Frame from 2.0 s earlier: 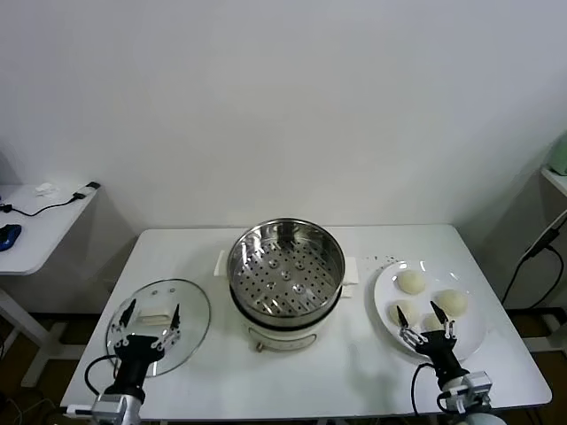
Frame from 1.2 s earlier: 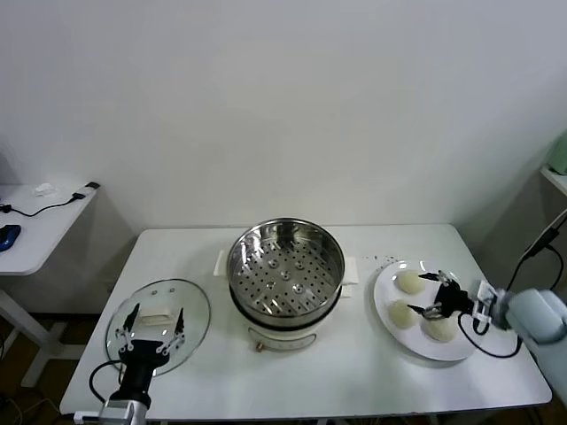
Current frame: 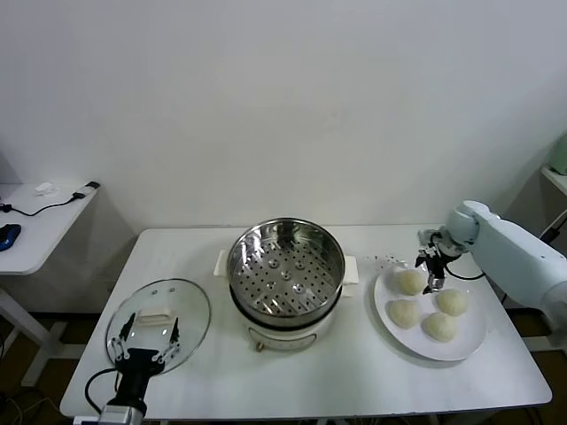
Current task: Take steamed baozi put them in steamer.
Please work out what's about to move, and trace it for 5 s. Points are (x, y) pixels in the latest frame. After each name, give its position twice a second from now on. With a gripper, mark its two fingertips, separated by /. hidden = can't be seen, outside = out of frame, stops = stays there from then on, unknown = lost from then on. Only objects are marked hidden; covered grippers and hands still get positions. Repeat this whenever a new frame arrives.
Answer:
white baozi: (410, 282) (410, 282) (410, 277) (397, 248) (338, 205) (292, 228) (289, 247) (287, 251) stops
robot's left gripper: (133, 314)/(174, 318) (134, 318)/(175, 322) (133, 319)/(174, 323) (133, 322)/(175, 327) (134, 325)/(175, 330) (132, 327)/(174, 332) (129, 330)/(171, 335) (130, 331)/(171, 336) (130, 329)/(172, 335) (131, 330)/(173, 335) (128, 334)/(170, 339)
robot's right gripper: (418, 267)/(424, 293) (412, 269)/(417, 293) (412, 269)/(416, 287) (386, 226)/(398, 244) (315, 198)/(337, 208) (280, 228)/(303, 230) (278, 248)/(301, 248) (272, 245)/(304, 246) (297, 209)/(326, 227) (383, 228)/(394, 258) (411, 282)/(419, 312)

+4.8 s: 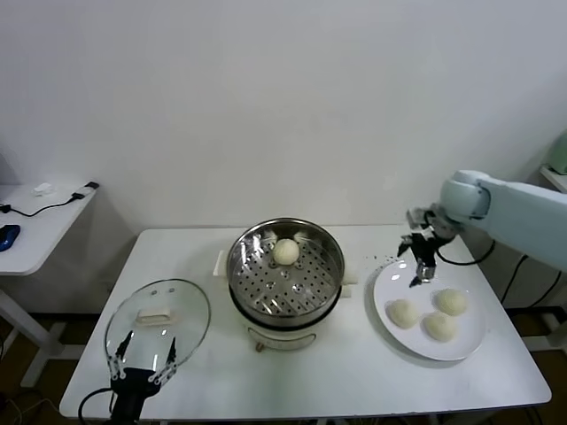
white baozi: (403, 313) (403, 313) (403, 313) (404, 310) (396, 275) (365, 241) (322, 256) (278, 271) (260, 279) stops
robot's left gripper: (130, 332)/(172, 338) (127, 337)/(169, 343) (128, 339)/(170, 344) (128, 341)/(170, 346) (131, 339)/(173, 344) (137, 336)/(179, 342) (132, 339)/(174, 346) (131, 343)/(173, 349) (130, 343)/(171, 350) (131, 342)/(172, 349) (134, 338)/(176, 345)
robot's right gripper: (407, 266)/(416, 296) (407, 295)/(415, 325) (402, 300)/(408, 328) (405, 303)/(409, 322) (399, 263)/(402, 281) (337, 208)/(339, 225) (277, 229)/(278, 247) (262, 263)/(264, 282) (260, 266)/(263, 294) (295, 239)/(300, 268) (380, 243)/(389, 274)

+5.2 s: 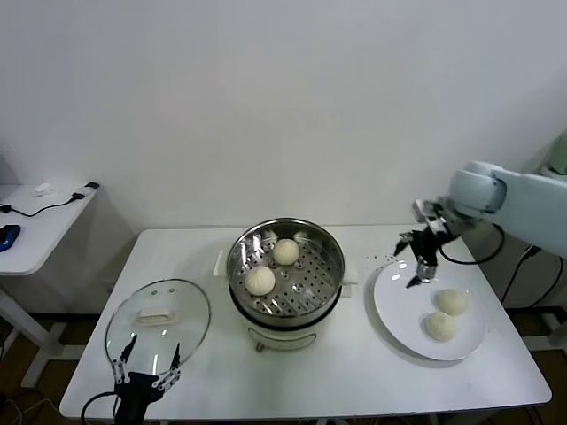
white baozi: (439, 327) (439, 327) (440, 327) (432, 314) (412, 281) (392, 248) (340, 220) (307, 263) (289, 295) stops
robot's left gripper: (135, 336)/(176, 344) (132, 333)/(174, 339) (132, 336)/(174, 342) (137, 336)/(179, 343) (139, 337)/(180, 345) (139, 339)/(180, 347) (136, 338)/(178, 346) (128, 341)/(171, 347) (127, 345)/(170, 350) stops
robot's right gripper: (405, 261)/(415, 293) (433, 296)/(444, 327) (440, 309)/(452, 341) (439, 313)/(448, 339) (435, 310)/(443, 330) (397, 250)/(412, 268) (323, 217)/(346, 226) (286, 264)/(310, 265) (277, 297)/(302, 296) (271, 292)/(307, 290) (293, 229)/(321, 250)

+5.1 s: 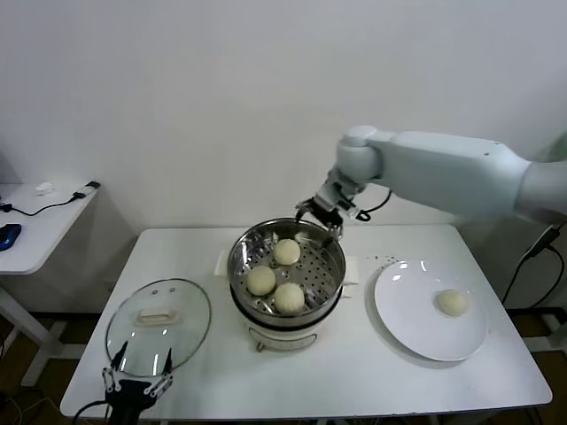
white baozi: (452, 302) (452, 302) (452, 302) (452, 302) (451, 301) (441, 285) (397, 238) (346, 228) (312, 252) (312, 271) (313, 272)
robot's left gripper: (126, 343)/(168, 349) (128, 341)/(170, 347) (129, 346)/(171, 352) (130, 349)/(172, 355) (131, 351)/(173, 357) (131, 353)/(173, 358) (140, 350)/(181, 356) stops
robot's right gripper: (307, 217)/(330, 243) (411, 235)/(420, 264) (451, 273)/(459, 303) (454, 287)/(462, 316) (452, 292)/(458, 314) (445, 284)/(448, 301) (400, 224)/(403, 241) (331, 215)/(334, 233) (316, 247)/(319, 265) (314, 261)/(319, 285) (315, 248)/(321, 277)

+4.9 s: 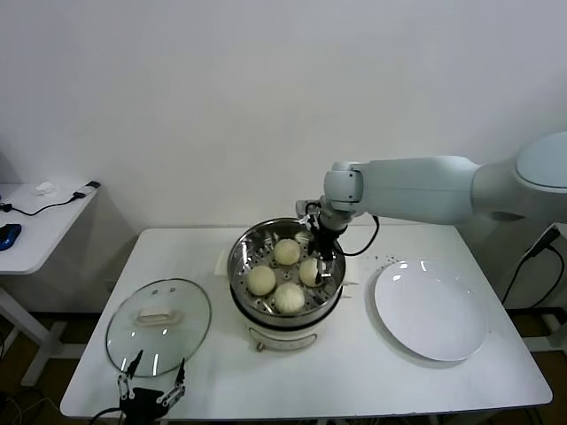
glass lid with white handle: (159, 328) (159, 328) (159, 328) (159, 328) (159, 328) (159, 328) (159, 328) (159, 325) (160, 323) (157, 322) (130, 309)
robot's left gripper: (141, 352)/(182, 359) (137, 346)/(178, 353) (132, 334)/(174, 339) (119, 321)/(162, 329) (128, 303)/(151, 325) (144, 305)/(151, 329) (148, 295)/(154, 317) (150, 287)/(155, 307) (150, 291)/(153, 300) (153, 294)/(154, 296) (122, 281)/(124, 283)
robot's right gripper: (314, 253)/(320, 282) (322, 223)/(325, 254) (336, 205)/(323, 233) (367, 213)/(344, 231) (414, 236)/(386, 245) (431, 260)/(402, 266) (438, 273)/(409, 278) (439, 281)/(410, 285) (438, 284)/(409, 289) (442, 286)/(412, 291) (444, 283)/(414, 287)

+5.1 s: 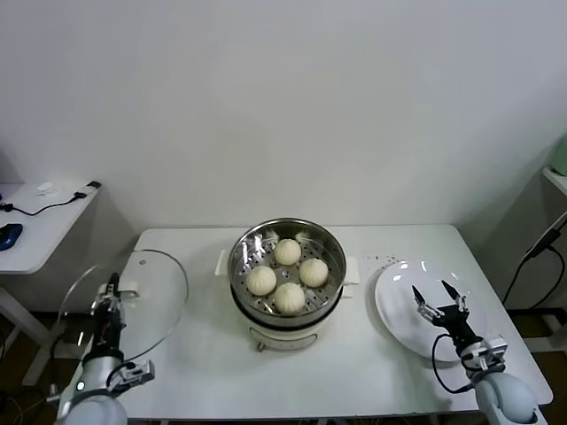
glass lid with white handle: (123, 306) (144, 276) (208, 257) (260, 257) (284, 265) stops
robot's left gripper: (115, 276)/(116, 278) (126, 241)/(127, 243) (193, 218)/(194, 220) (252, 220)/(253, 223) (280, 228)/(280, 230) (284, 232)/(284, 235) (281, 234)/(281, 236) (279, 235)/(279, 237) (276, 234)/(277, 243) (260, 231)/(265, 256) (200, 236)/(220, 262)
robot's right gripper: (444, 281)/(414, 286) (440, 273)/(410, 278) (441, 270)/(411, 275) (443, 268)/(413, 272) stops

